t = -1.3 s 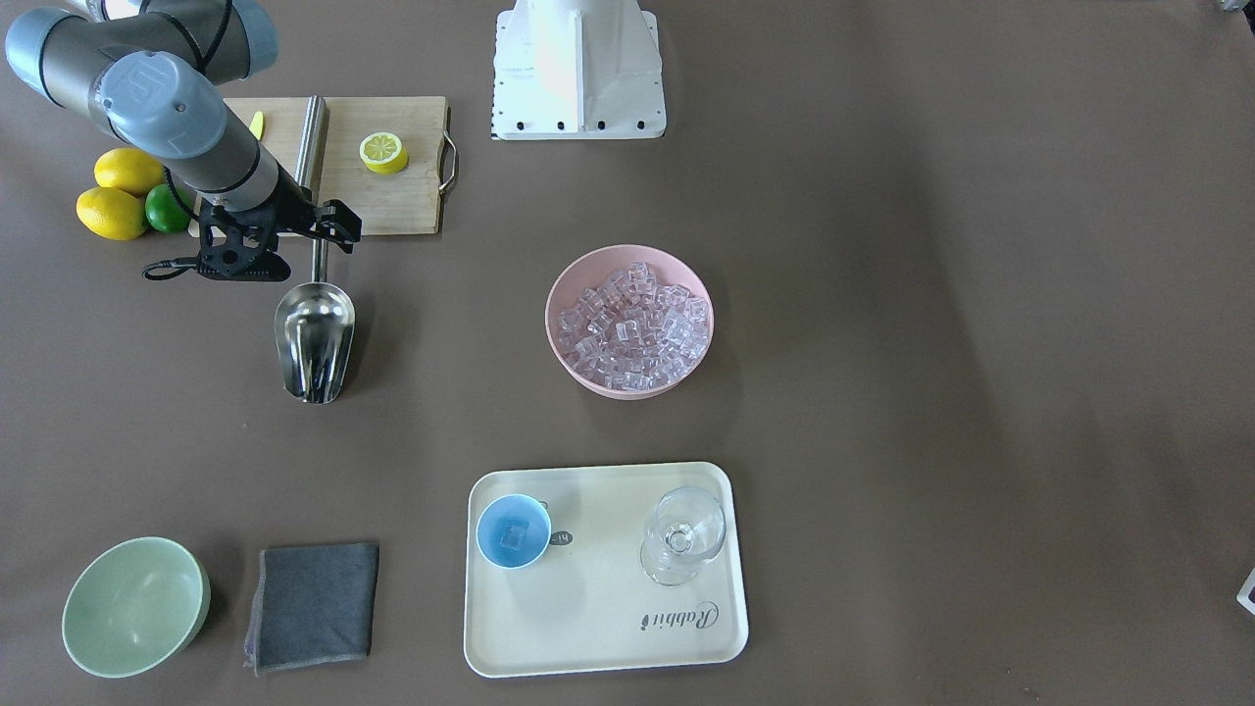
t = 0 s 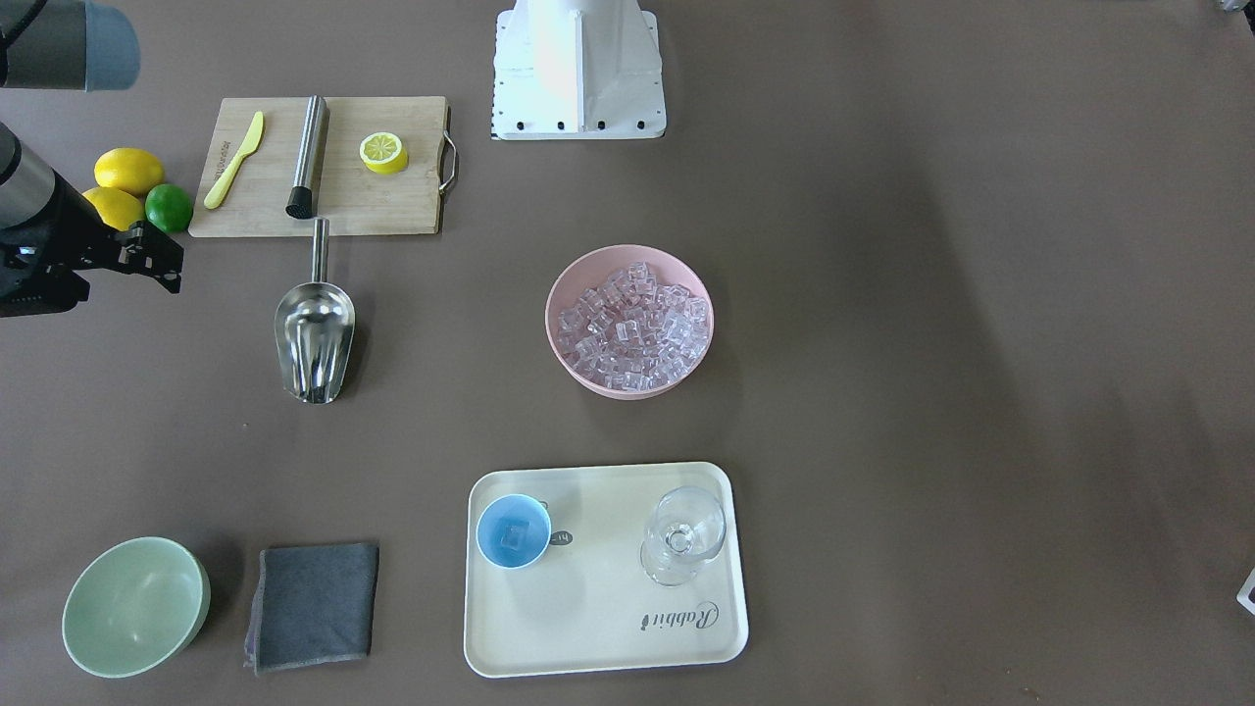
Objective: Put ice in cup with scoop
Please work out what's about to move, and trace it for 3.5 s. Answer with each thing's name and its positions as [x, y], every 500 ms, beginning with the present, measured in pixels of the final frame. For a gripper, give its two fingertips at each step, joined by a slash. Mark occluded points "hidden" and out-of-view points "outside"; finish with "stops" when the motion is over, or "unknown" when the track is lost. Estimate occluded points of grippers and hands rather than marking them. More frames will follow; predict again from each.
robot's left gripper: outside outside outside outside outside outside outside outside/[1236, 274]
robot's right gripper: [176, 287]/[91, 294] [84, 283]/outside outside outside outside outside outside outside

